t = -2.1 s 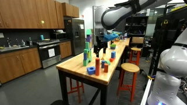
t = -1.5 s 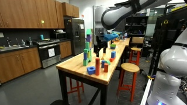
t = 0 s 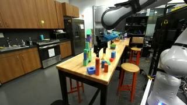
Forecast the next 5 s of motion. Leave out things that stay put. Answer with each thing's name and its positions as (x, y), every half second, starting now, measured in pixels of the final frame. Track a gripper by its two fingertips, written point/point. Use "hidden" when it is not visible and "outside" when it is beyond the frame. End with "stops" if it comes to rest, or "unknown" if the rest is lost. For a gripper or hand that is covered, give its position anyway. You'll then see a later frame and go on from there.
gripper: (104, 54)/(98, 57) (104, 54)/(98, 57) (104, 54)/(98, 57) (104, 54)/(98, 57) (104, 54)/(98, 57) (104, 54)/(98, 57) (104, 54)/(98, 57) (105, 54)/(98, 57) (109, 51)/(101, 53) (112, 49)/(104, 49) (114, 51)/(106, 50)

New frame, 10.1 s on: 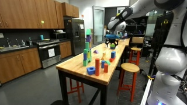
gripper: (115, 49)/(108, 47) (116, 49)/(109, 48) (116, 50)/(109, 49) (113, 50)/(106, 48) (115, 50)/(108, 49) (116, 51)/(110, 50) (117, 53)/(110, 52) (117, 54)/(110, 53) (117, 54)/(111, 53) (115, 54)/(112, 54) (115, 54)/(112, 54)

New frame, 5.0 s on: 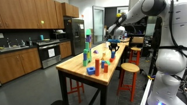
blue rectangular block: (113, 55) (110, 51) stops
gripper: (115, 54)/(112, 54) (112, 50)/(109, 50) (110, 49)/(107, 49) (110, 49)/(107, 49) (111, 49)/(108, 50) stops

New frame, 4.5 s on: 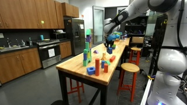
blue rectangular block: (110, 50) (110, 50) (110, 50) (110, 50) (110, 52) (109, 54) (109, 55) (108, 56) (106, 57) (104, 57) (104, 57)
gripper: (111, 49)/(108, 50) (111, 49)/(108, 50) (111, 49)/(108, 50) (111, 49)/(108, 50) (111, 50)/(108, 51) (110, 53)/(108, 55) (110, 53)/(108, 55) (109, 54)/(107, 55) (108, 56)/(105, 56) (106, 55)/(103, 56) (106, 55)/(103, 56)

